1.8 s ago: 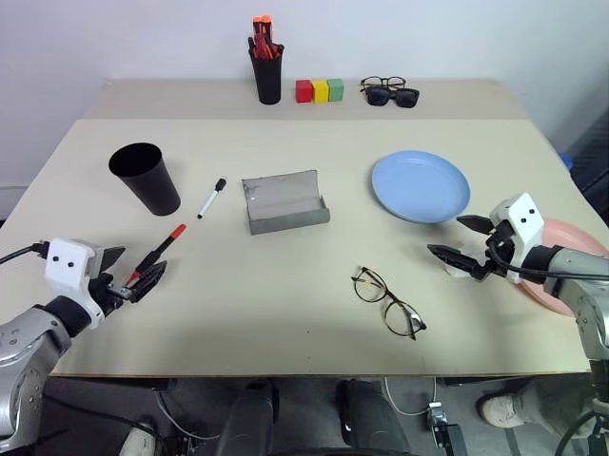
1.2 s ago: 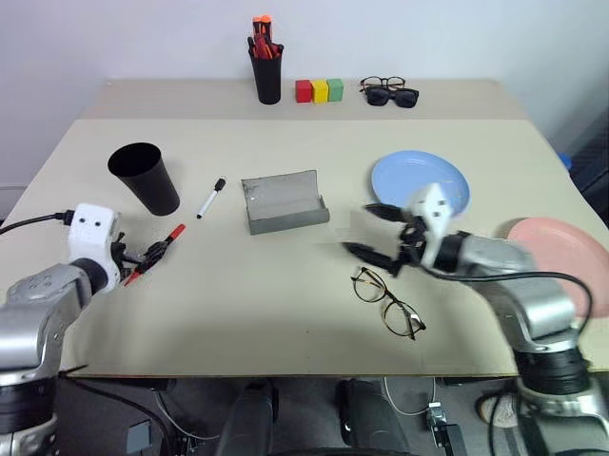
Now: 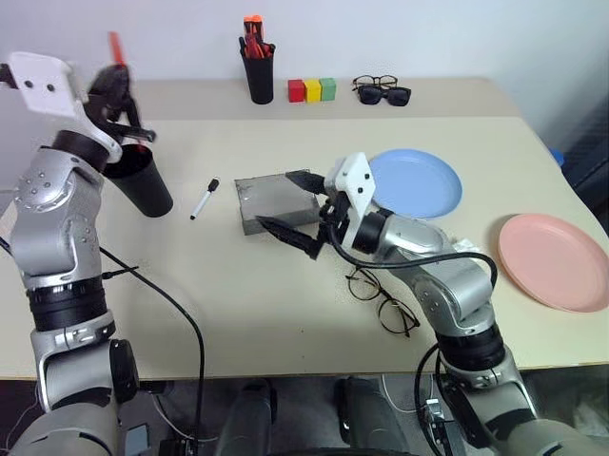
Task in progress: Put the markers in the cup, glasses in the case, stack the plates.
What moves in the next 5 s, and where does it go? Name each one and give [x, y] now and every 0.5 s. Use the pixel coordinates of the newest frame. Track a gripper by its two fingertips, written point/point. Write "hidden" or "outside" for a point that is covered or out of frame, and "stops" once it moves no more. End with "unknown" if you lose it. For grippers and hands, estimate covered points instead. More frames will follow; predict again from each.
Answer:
red and black marker: [128, 93] hidden hidden [142, 179] [142, 179] [142, 179] [142, 177] [142, 175] [150, 175] [151, 175] [146, 175]
white marker with black cap: [205, 199] [206, 199] [202, 199] [202, 199] [202, 199] [202, 199] [203, 190] [204, 178] [113, 116] hidden hidden
left gripper: [116, 67]/[127, 66] [140, 75]/[166, 82] [183, 129]/[228, 131] [187, 174]/[217, 168] [192, 192]/[214, 185] [198, 192]/[214, 188] [198, 185]/[211, 181] [201, 175]/[208, 176] [110, 116]/[119, 117] [91, 122]/[122, 119] [198, 166]/[222, 180]
right gripper: [285, 174]/[255, 217] [285, 176]/[255, 218] [286, 177]/[257, 219] [286, 177]/[258, 219] [286, 177]/[258, 220] [285, 178]/[257, 221] [284, 178]/[256, 222] [284, 178]/[256, 222] [275, 160]/[246, 206] [278, 156]/[249, 201] [323, 181]/[298, 227]

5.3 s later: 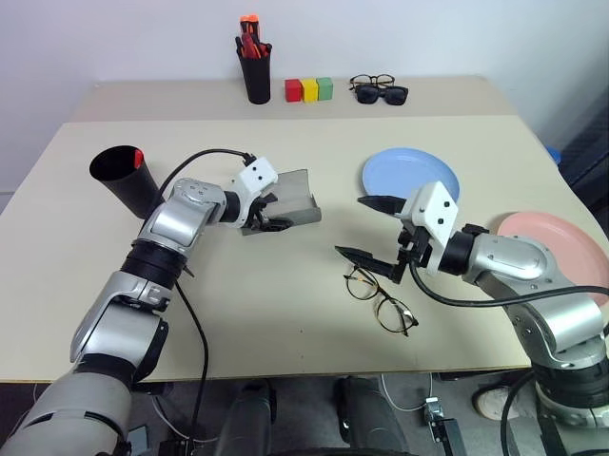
gray glasses case: [276, 202] [276, 220] [285, 244] [283, 244] [276, 245] [278, 246] [280, 245] [277, 249] [274, 261] [276, 263] [281, 263]
round tortoiseshell glasses: [381, 300] [382, 301] [386, 302] [381, 287] [345, 228] [290, 243] [285, 251] [280, 256] hidden hidden hidden
blue plate: [410, 183] [412, 184] [418, 185] [415, 185] [407, 183] [410, 183] [412, 183] [409, 183] [409, 183] [412, 183] [482, 174]
crumpled white tissue: hidden hidden [465, 259] [463, 259] [453, 256] hidden hidden [456, 256] [456, 256] [459, 256] [466, 259]
left gripper: [277, 197]/[292, 223] [282, 237]/[285, 247] [287, 248]/[286, 278] [258, 233]/[265, 258] [209, 229]/[226, 249] [209, 231]/[227, 247] [244, 202]/[253, 212] [271, 195]/[274, 200] [263, 237]/[266, 243] [272, 240]/[275, 245] [311, 232]/[313, 237]
right gripper: [357, 199]/[334, 247] [385, 219]/[360, 261] [397, 277]/[378, 310] [384, 274]/[374, 287] [345, 225]/[341, 232] [296, 232]/[292, 243] [308, 216]/[302, 244] [331, 212]/[319, 249] [359, 206]/[341, 238] [400, 205]/[386, 224] [461, 204]/[453, 217]

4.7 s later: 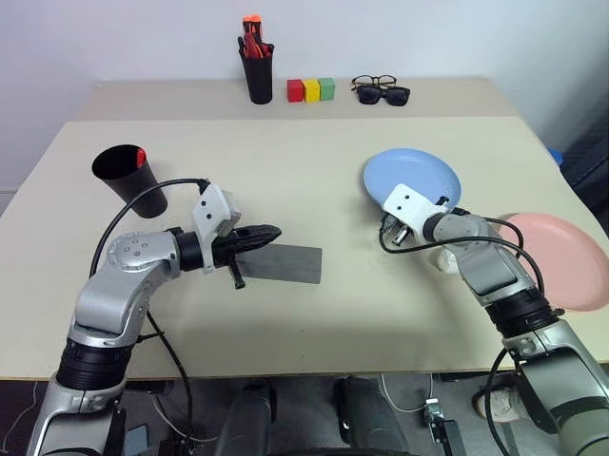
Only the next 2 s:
red and black marker: [144, 175] [156, 173] stops
blue plate: [412, 183] [528, 167] [543, 202] [557, 236] [570, 267]
crumpled white tissue: [459, 256] [470, 261] hidden hidden hidden
left gripper: [279, 229]/[282, 233] [332, 235]/[334, 239] [326, 236]/[328, 241] [320, 237]/[322, 242] [304, 232]/[305, 237]
right gripper: [404, 207]/[396, 220] [499, 201]/[491, 215] [498, 214]/[490, 225] [497, 226]/[490, 235] [531, 232]/[522, 238]

